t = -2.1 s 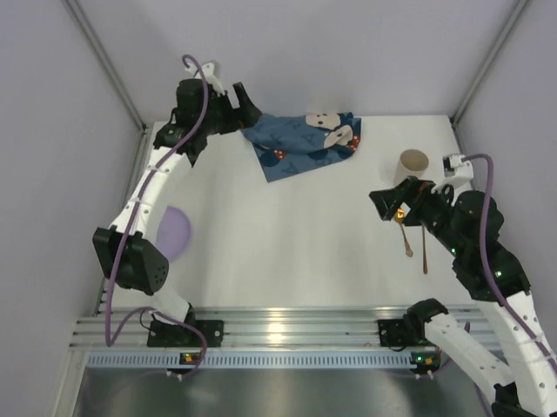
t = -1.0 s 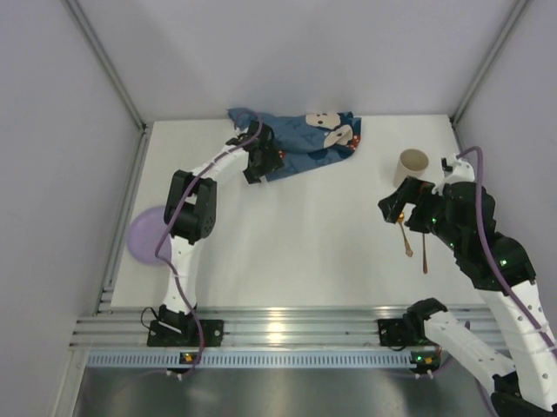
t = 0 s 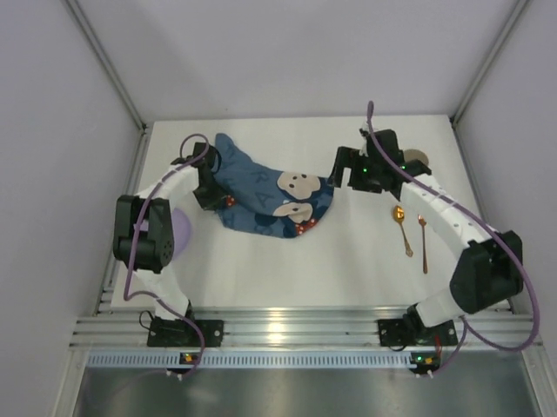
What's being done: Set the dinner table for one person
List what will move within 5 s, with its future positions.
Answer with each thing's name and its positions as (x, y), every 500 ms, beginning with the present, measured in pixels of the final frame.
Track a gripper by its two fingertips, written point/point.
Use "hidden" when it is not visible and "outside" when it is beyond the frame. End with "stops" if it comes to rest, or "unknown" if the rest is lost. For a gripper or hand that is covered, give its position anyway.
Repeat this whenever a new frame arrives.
blue cartoon placemat: (268, 195) (268, 202) (268, 202) (268, 202) (268, 202) (271, 200) (285, 185) (294, 196) (297, 207) (293, 212) (293, 212)
robot's left gripper: (219, 210)/(219, 210) (218, 227)/(218, 227) (218, 218)/(218, 218) (218, 221)/(218, 221) (220, 220)/(220, 220) (221, 218)/(221, 218) (195, 210)/(195, 210) (200, 224)/(200, 224) (198, 237)/(208, 230) (195, 242)/(215, 227) (206, 243)/(226, 229)
robot's right gripper: (328, 182)/(356, 186) (312, 191)/(336, 196) (311, 177)/(335, 182) (310, 171)/(333, 177) (308, 181)/(317, 183) (318, 186)/(318, 186) (381, 200)/(381, 200) (380, 233)/(380, 233) (377, 230)/(392, 233) (384, 182)/(408, 190) (391, 159)/(411, 166)

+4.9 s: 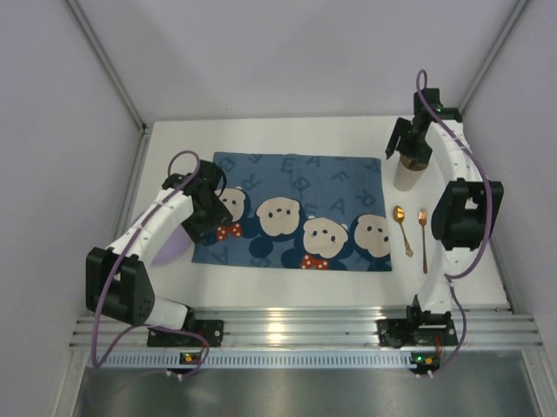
beige cup: (411, 169) (412, 171) (376, 165) (366, 168) (364, 173) stops
purple plate: (159, 235) (159, 235) (159, 235) (159, 235) (159, 235) (159, 235) (154, 237) (151, 238) (161, 194) (244, 199) (285, 214)
robot's left gripper: (206, 242)/(225, 228) (207, 247)/(226, 234) (209, 245)/(228, 233) (204, 243)/(223, 231) (180, 244)/(202, 230) (171, 239)/(190, 232) (180, 233)/(197, 227) (179, 232)/(188, 229) (177, 201)/(177, 201) (296, 197)/(296, 197) (297, 219)/(317, 227)
robot's right gripper: (390, 158)/(410, 165) (399, 162)/(400, 162) (361, 156)/(362, 156) (352, 164)/(354, 164) (340, 166)/(361, 166) (358, 170)/(382, 171) (365, 187)/(389, 187) (367, 194)/(391, 194) (377, 192)/(403, 192) (390, 219)/(416, 221) (397, 235)/(430, 240)

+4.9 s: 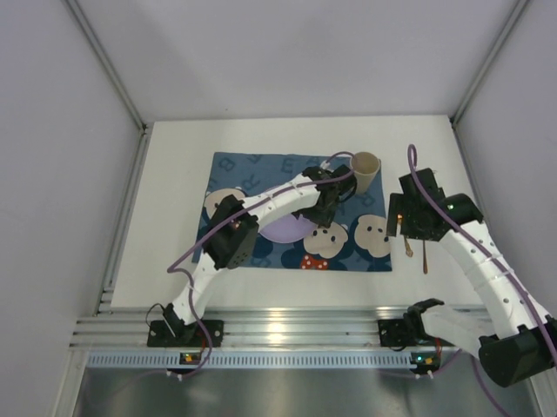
gold spoon: (403, 229) (403, 229) (403, 229) (401, 227) (403, 214) (389, 197) (345, 221) (343, 226) stops
robot's left gripper: (299, 218)/(318, 226) (295, 210)/(316, 216) (265, 223)/(286, 227) (260, 222)/(282, 225) (262, 218)/(284, 221) (264, 213)/(286, 216) (257, 217)/(279, 218) (236, 228)/(259, 228) (239, 217)/(263, 218) (268, 208)/(290, 211) (266, 223)/(287, 226)
robot's right gripper: (396, 232)/(428, 235) (397, 237)/(426, 244) (397, 223)/(414, 226) (402, 221)/(403, 221) (404, 219)/(404, 219) (390, 193)/(390, 193) (342, 215)/(342, 215) (337, 209)/(337, 209) (327, 199)/(346, 192) (414, 221)/(440, 232) (416, 237)/(429, 244)

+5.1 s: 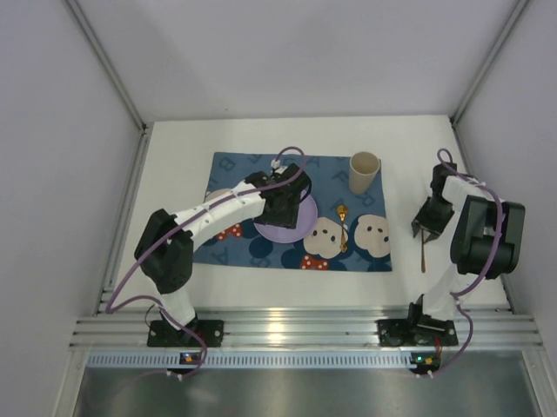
copper fork: (423, 238) (422, 237) (414, 184) (402, 175) (397, 175) (353, 164) (254, 154) (241, 201) (239, 213) stops
robot's left gripper: (266, 223)/(287, 226) (263, 220)/(285, 223) (307, 196)/(328, 200) (360, 195)/(378, 200) (383, 212)/(395, 218) (364, 213)/(364, 213) (245, 195)/(245, 195) (247, 227)/(247, 227) (240, 237)/(242, 236) (227, 227)/(238, 223) (187, 182)/(216, 172)
robot's right gripper: (417, 237)/(426, 242) (424, 238)/(424, 238) (417, 173)/(417, 173) (399, 180)/(399, 180) (393, 180)/(393, 180) (376, 170)/(398, 187) (373, 164)/(395, 180) (368, 172)/(391, 188) (366, 177)/(389, 192) (367, 177)/(391, 192) (374, 205)/(404, 205)

